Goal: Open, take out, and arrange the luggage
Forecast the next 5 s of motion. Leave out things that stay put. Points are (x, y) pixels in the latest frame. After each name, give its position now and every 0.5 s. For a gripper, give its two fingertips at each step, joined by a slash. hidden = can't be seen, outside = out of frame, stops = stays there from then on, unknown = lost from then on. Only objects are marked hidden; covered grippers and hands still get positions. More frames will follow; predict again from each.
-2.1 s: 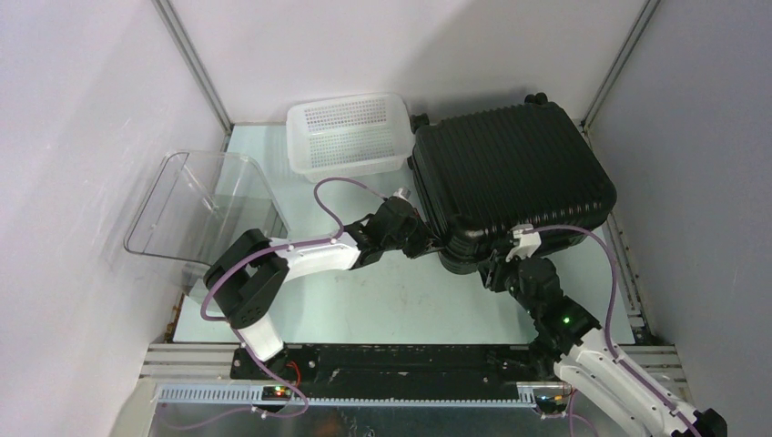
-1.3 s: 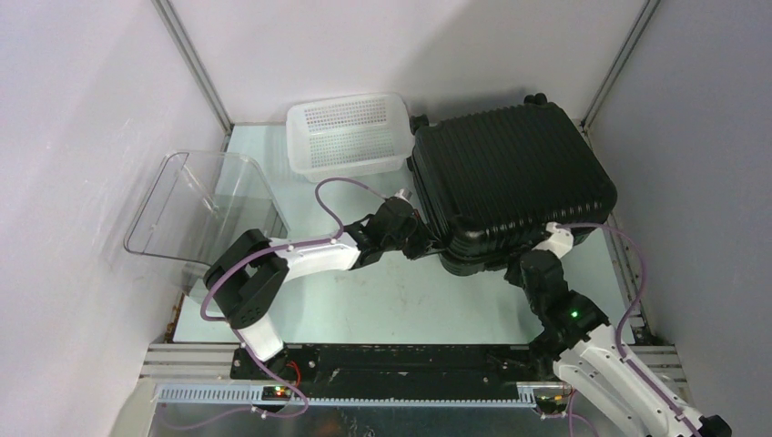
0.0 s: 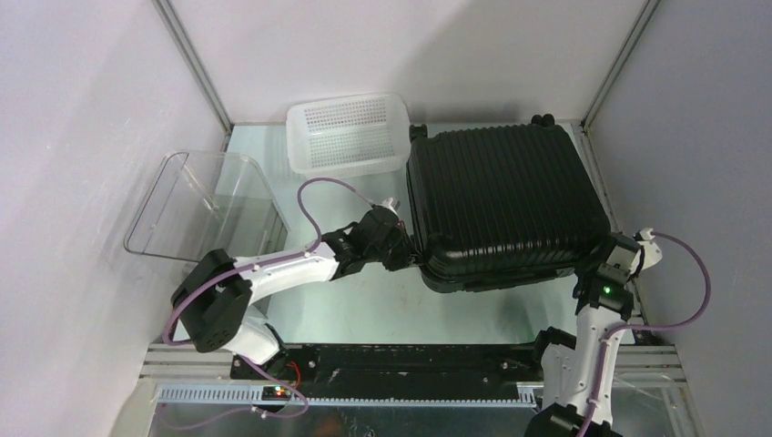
black ribbed suitcase: (507, 205) (505, 206) (505, 201) (502, 193) stops
left gripper: (420, 263)/(419, 257) (419, 264)/(417, 258) (413, 244)/(413, 238) (406, 203)/(402, 193) (409, 212)/(402, 199) (422, 244)/(413, 229) (427, 250)/(418, 236) (432, 254)/(421, 240) (434, 252)/(425, 239) (437, 247)/(429, 236) (438, 243)/(430, 234)
right gripper: (584, 262)/(589, 257) (587, 264)/(591, 258) (578, 269)/(582, 263) (563, 269)/(568, 263) (544, 270)/(549, 265) (537, 272)/(542, 267) (537, 272)/(542, 267) (537, 272)/(542, 267) (535, 272)/(540, 267) (541, 272)/(546, 266) (554, 271)/(560, 264)

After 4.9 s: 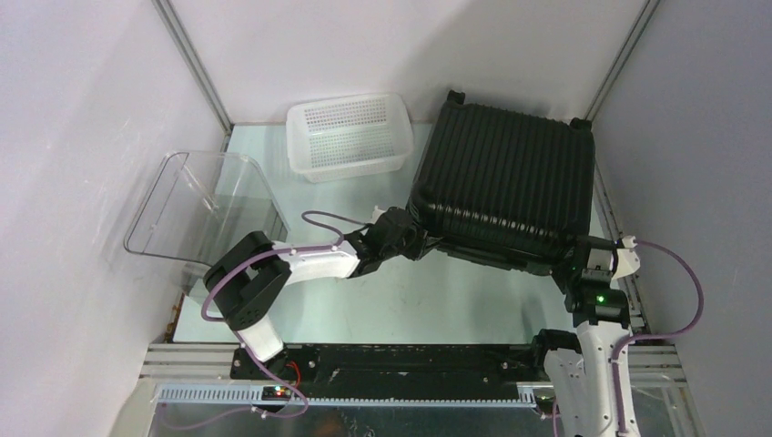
left gripper: (439, 243)/(431, 234) (431, 243)/(423, 234) (424, 244)/(415, 234) (422, 244)/(414, 234) stops
right gripper: (552, 272)/(557, 266) (566, 269)/(577, 252) (580, 266)/(596, 238) (586, 262)/(599, 244) (591, 295)/(591, 261) (562, 304)/(575, 270) (554, 301)/(570, 270) (550, 297)/(564, 272) (553, 289)/(558, 277) (553, 291)/(560, 279) (546, 302)/(563, 276)

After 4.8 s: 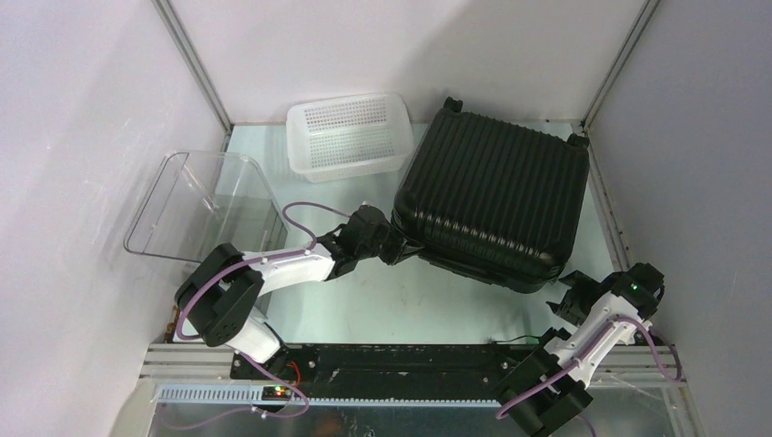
black ribbed suitcase: (492, 198) (492, 198) (492, 198) (492, 198) (491, 200) (490, 203) (486, 211) (481, 217) (476, 221) stops
left gripper: (421, 249)/(413, 240) (421, 249)/(413, 240) (421, 249)/(413, 240) (421, 249)/(413, 240) (420, 251)/(411, 243) (419, 253)/(410, 245) (412, 262)/(403, 253) (406, 268)/(398, 258) (401, 273)/(392, 262) stops
right gripper: (548, 304)/(562, 279) (548, 296)/(563, 274) (556, 284)/(561, 276) (560, 280)/(562, 275) (564, 275)/(567, 271) (568, 267)/(570, 262) (569, 255)/(572, 250) (571, 235)/(573, 230) (574, 217)/(576, 213) (581, 190)/(583, 185) (590, 154)/(591, 146)

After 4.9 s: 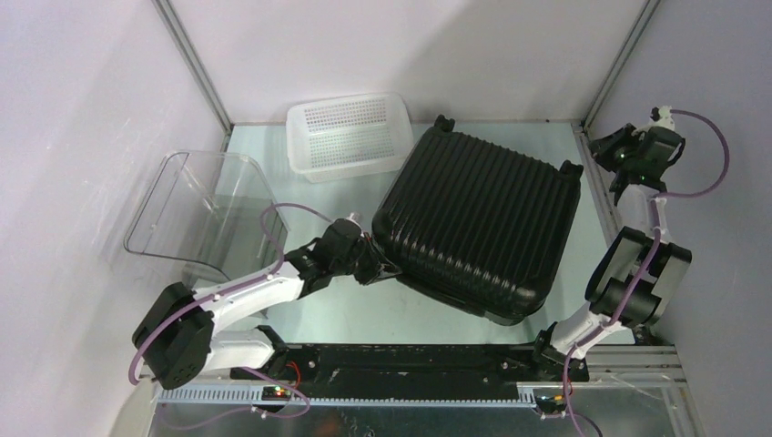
black ribbed suitcase: (476, 223) (475, 228) (473, 233) (472, 235) (472, 235) (471, 235) (471, 235) (468, 232) (487, 222) (510, 199) (511, 197)
left gripper: (399, 273)/(391, 263) (393, 273)/(385, 264) (386, 274)/(379, 264) (382, 274)/(375, 264) (382, 274)/(375, 264) (382, 274)/(375, 264) (382, 274)/(375, 264) (380, 272)/(373, 262) (390, 240)/(386, 231) (422, 182)/(416, 170) (425, 212)/(420, 199)
right gripper: (590, 150)/(591, 142) (591, 186)/(592, 171) (593, 223)/(593, 200) (589, 248)/(590, 220) (575, 251)/(582, 224) (568, 250)/(576, 225) (571, 239)/(576, 221) (568, 227)/(572, 216) (606, 258)/(605, 245) (601, 261)/(602, 243) (610, 198)/(627, 180)

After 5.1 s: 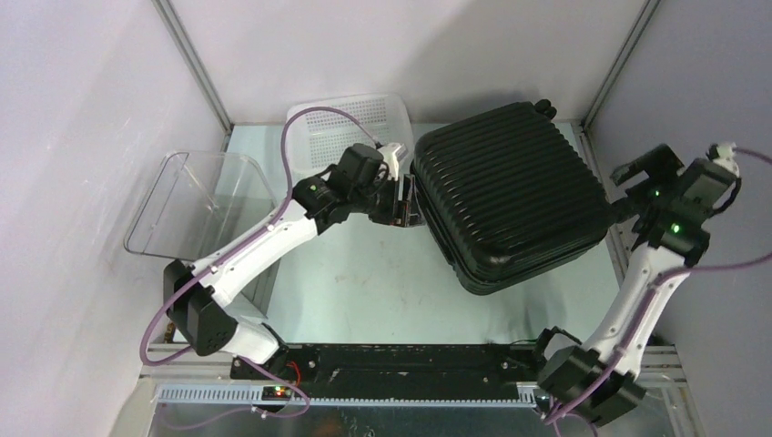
left gripper: (425, 223)/(421, 210) (428, 234)/(424, 220) (437, 218)/(432, 203) (457, 180)/(451, 166) (442, 162)/(437, 149) (425, 197)/(420, 185) (417, 211)/(411, 200) (417, 216)/(411, 206) (428, 233)/(421, 224) (436, 233)/(429, 224) (436, 221)/(431, 213)
right gripper: (613, 179)/(635, 161) (595, 170)/(610, 156) (582, 191)/(595, 179) (586, 208)/(599, 198) (598, 220)/(604, 203) (620, 251)/(625, 236) (596, 289)/(610, 259) (588, 293)/(606, 262) (590, 277)/(599, 255) (594, 270)/(598, 255) (595, 269)/(599, 255)

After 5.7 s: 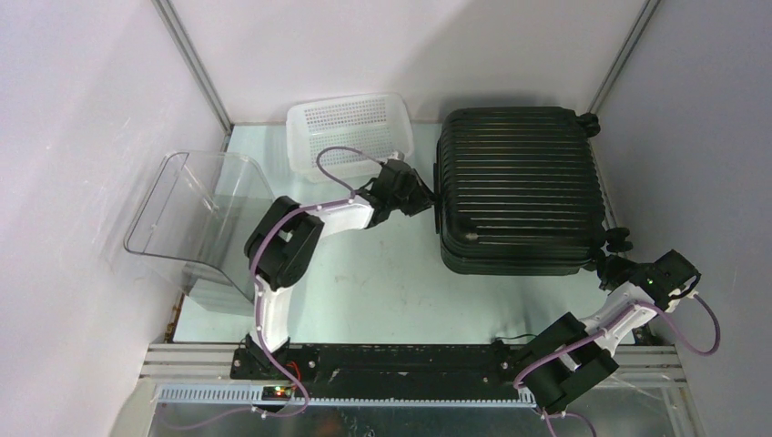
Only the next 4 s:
black ribbed suitcase: (521, 191) (519, 193) (518, 195) (510, 197) (499, 199) (496, 199) (495, 198) stops
left gripper: (437, 202)/(434, 196) (433, 208)/(432, 202) (430, 215)/(429, 209) (422, 218)/(420, 212) (411, 221)/(410, 215) (408, 223)/(407, 217) stops
right gripper: (597, 267)/(601, 255) (599, 267)/(602, 256) (600, 267)/(604, 257) (593, 265)/(597, 256) (583, 264)/(587, 255) (582, 260)/(587, 252) (585, 256)/(590, 249) (585, 247)/(590, 240) (584, 235)/(589, 228)

